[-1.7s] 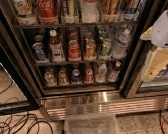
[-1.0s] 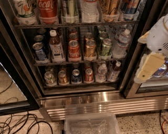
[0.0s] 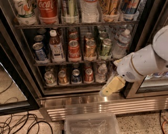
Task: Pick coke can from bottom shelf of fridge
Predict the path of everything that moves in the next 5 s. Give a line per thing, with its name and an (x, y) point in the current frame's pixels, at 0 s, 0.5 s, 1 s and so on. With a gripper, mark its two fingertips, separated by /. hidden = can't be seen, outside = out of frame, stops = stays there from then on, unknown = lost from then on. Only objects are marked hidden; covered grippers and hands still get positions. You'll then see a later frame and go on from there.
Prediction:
robot gripper: (101, 95)/(114, 63) (97, 93)/(112, 62) (92, 94)/(109, 65) (85, 96)/(105, 71) (79, 97)/(101, 76) (78, 97)/(100, 76) (76, 99)/(100, 80) (73, 99)/(99, 84) (71, 95)/(97, 83) (71, 95)/(97, 84) (72, 95)/(97, 86)

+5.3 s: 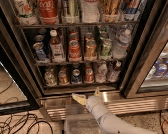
robot gripper: (72, 94)/(98, 87) (72, 94)/(98, 88) (73, 92)/(97, 87) (75, 89)/(97, 86) (77, 87)/(96, 85) (78, 85)/(96, 83) (80, 84)/(96, 82) (82, 83)/(96, 81) (84, 82)/(97, 81) (84, 80)/(97, 79) (84, 78)/(96, 77)

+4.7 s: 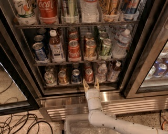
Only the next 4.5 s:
red coke can: (89, 75) (89, 75) (89, 75) (89, 75) (89, 75) (89, 75) (90, 75) (92, 75) (92, 77) (90, 78)
robot gripper: (84, 79)/(97, 78) (84, 78)/(96, 76) (83, 76)/(96, 75) (83, 74)/(96, 73) (83, 73)/(96, 72) (83, 73)/(95, 72) (84, 73)/(96, 72) (86, 73)/(98, 72) (86, 75)/(97, 73) (84, 78)/(95, 74)

